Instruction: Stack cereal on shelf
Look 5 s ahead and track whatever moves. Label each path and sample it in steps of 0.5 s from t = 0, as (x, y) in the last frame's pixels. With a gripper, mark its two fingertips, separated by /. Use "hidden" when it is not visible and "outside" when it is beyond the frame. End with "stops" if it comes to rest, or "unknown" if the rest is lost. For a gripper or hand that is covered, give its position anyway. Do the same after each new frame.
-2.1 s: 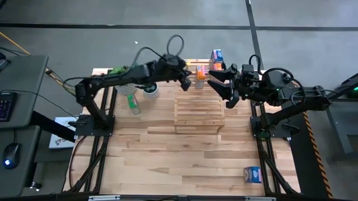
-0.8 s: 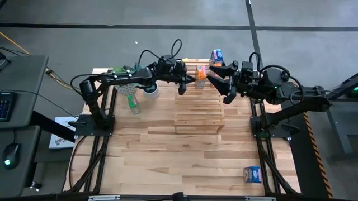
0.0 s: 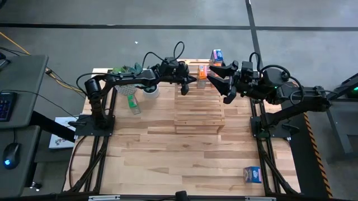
robot's left gripper: (196, 81)/(196, 81) (198, 81)/(198, 81) (199, 79)/(199, 79) (200, 79)/(200, 79) (198, 82)/(198, 82) (201, 84)/(201, 84) (196, 77)/(196, 77) (169, 65)/(169, 65) (146, 74)/(146, 74) (147, 71)/(147, 73) (147, 70)/(148, 75)
robot's right gripper: (208, 76)/(210, 67) (208, 76)/(210, 67) (208, 76)/(210, 67) (208, 76)/(210, 67) (208, 76)/(210, 67) (208, 76)/(210, 67) (208, 72)/(211, 65) (221, 58)/(227, 55) (214, 111)/(217, 108) (244, 164)/(254, 162) (251, 178)/(262, 175)

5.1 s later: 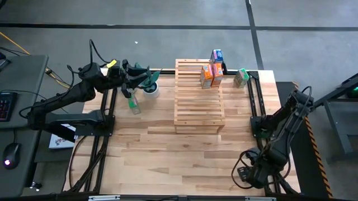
blue cereal box: hidden hidden hidden hidden hidden hidden hidden (206, 42) (206, 50) (206, 53) (207, 56)
robot's left gripper: (147, 70)/(148, 75) (147, 69)/(147, 74) (147, 69)/(148, 74) (147, 70)/(148, 75) (147, 70)/(148, 75) (147, 70)/(148, 75) (147, 70)/(148, 75) (147, 68)/(147, 73) (147, 68)/(148, 74) (147, 68)/(148, 74) (162, 64)/(164, 70)
robot's right gripper: (252, 178)/(262, 175) (252, 174)/(263, 172) (250, 173)/(261, 171) (249, 176)/(259, 174) (250, 175)/(259, 173) (245, 178)/(251, 176) (216, 97)/(215, 94) (207, 51)/(212, 49) (202, 53)/(207, 52) (203, 54)/(209, 54) (204, 55)/(209, 55)

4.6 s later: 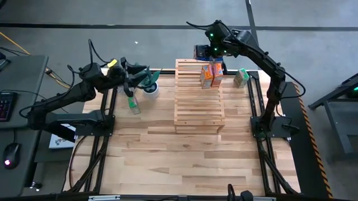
blue cereal box: (206, 54) (207, 56) (209, 58) (209, 60) (209, 61) stops
robot's left gripper: (147, 67)/(148, 73) (165, 63)/(168, 69) (174, 66)/(177, 71) (174, 66)/(177, 71) (174, 66)/(177, 71) (174, 66)/(177, 72) (174, 67)/(177, 73) (171, 63)/(174, 69) (169, 60)/(172, 65) stops
robot's right gripper: (204, 54)/(209, 54) (205, 56)/(210, 55) (207, 58)/(212, 58) (208, 60)/(214, 59) (208, 61)/(214, 60) (208, 60)/(214, 59) (207, 59)/(215, 58) (202, 55)/(209, 52) (215, 61)/(216, 60) (211, 65)/(211, 65) (211, 65)/(211, 65)

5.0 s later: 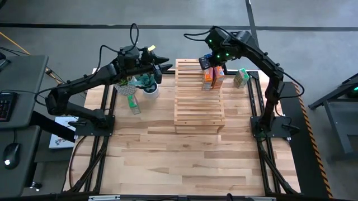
robot's left gripper: (169, 60)/(172, 65) (169, 60)/(172, 65) (169, 60)/(172, 65) (169, 60)/(172, 65) (169, 60)/(172, 65) (169, 60)/(172, 65) (169, 60)/(172, 65) (169, 60)/(172, 65) (164, 64)/(166, 70) (151, 70)/(152, 75) (133, 81)/(137, 84)
robot's right gripper: (211, 65)/(211, 65) (210, 65)/(210, 65) (209, 61)/(209, 61) (204, 65)/(204, 65) (199, 76)/(199, 76) (200, 77)/(200, 77) (201, 79)/(201, 79) (199, 78)/(199, 78) (199, 74)/(199, 74) (217, 70)/(217, 70) (232, 64)/(232, 64)

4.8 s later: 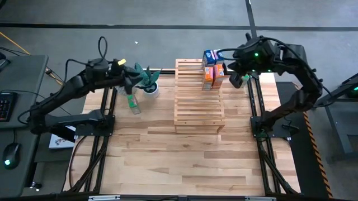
green cereal box: (134, 104) (134, 104) (134, 104) (134, 104) (134, 104) (135, 105) (138, 110) (160, 105) (195, 96) (208, 101) (208, 103)
robot's left gripper: (140, 74)/(143, 77) (125, 86)/(133, 88) (123, 96)/(131, 94) (126, 100)/(135, 98) (127, 102)/(137, 101) (131, 103)/(137, 102) (134, 111)/(138, 112) (159, 97)/(161, 102) (195, 95)/(195, 100) (208, 98)/(208, 104) (206, 100)/(206, 107)
robot's right gripper: (227, 67)/(227, 67) (237, 62)/(237, 62) (238, 60)/(238, 60) (238, 60)/(238, 60) (238, 60)/(238, 60) (238, 60)/(238, 60) (238, 60)/(238, 60) (236, 59)/(236, 59) stops

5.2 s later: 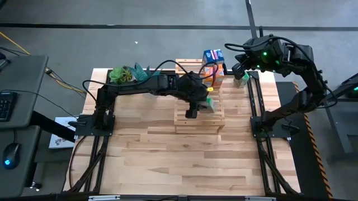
robot's left gripper: (206, 99)/(206, 107) (209, 94)/(209, 105) (198, 81)/(199, 91) (183, 87)/(183, 87) (193, 100)/(193, 100) (199, 99)/(199, 99) (201, 108)/(201, 108) (205, 104)/(205, 104) (200, 102)/(200, 102) (201, 112)/(201, 112) (205, 111)/(205, 111)
robot's right gripper: (235, 58)/(235, 58) (235, 58)/(235, 58) (234, 59)/(234, 59) (228, 89)/(228, 89) (213, 118)/(213, 118) (210, 112)/(210, 112) (215, 106)/(215, 106) (216, 100)/(216, 100) (222, 101)/(222, 101) stops

